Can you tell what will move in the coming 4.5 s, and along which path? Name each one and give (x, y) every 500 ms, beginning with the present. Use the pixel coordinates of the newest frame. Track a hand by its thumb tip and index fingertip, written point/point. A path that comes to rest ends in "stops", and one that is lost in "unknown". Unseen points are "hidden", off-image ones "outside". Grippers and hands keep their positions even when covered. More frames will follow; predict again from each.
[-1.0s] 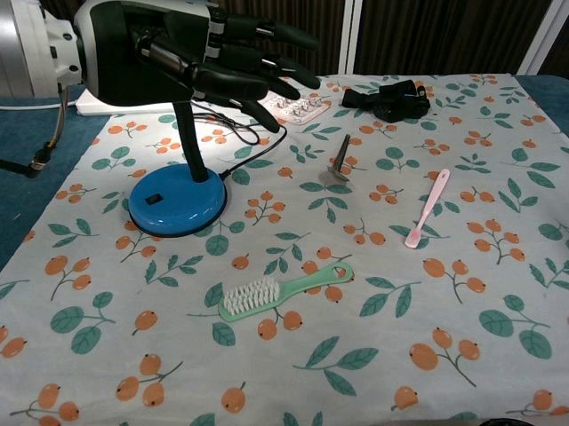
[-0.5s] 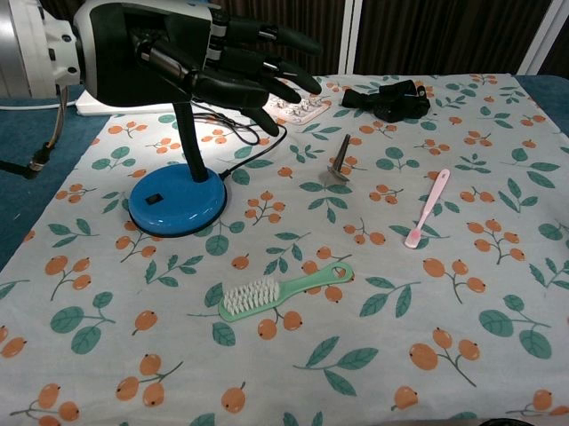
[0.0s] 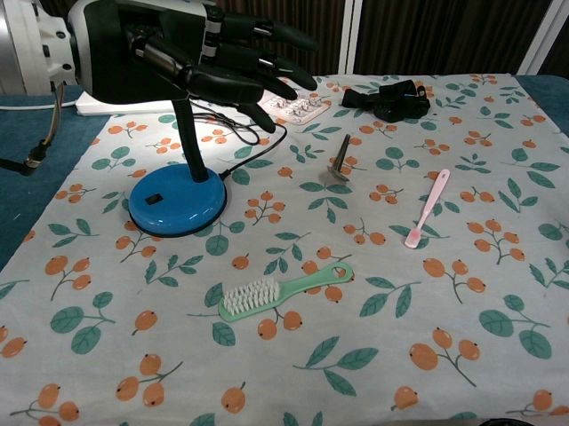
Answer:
five-fingered robot hand: (261, 92)/(317, 47) (223, 118)/(286, 61) (107, 146)/(170, 112) (59, 172)/(103, 146) (80, 197)/(124, 173) (106, 214)/(149, 192) (112, 220)/(156, 197) (116, 218)/(159, 197) (68, 178)/(123, 108) outside

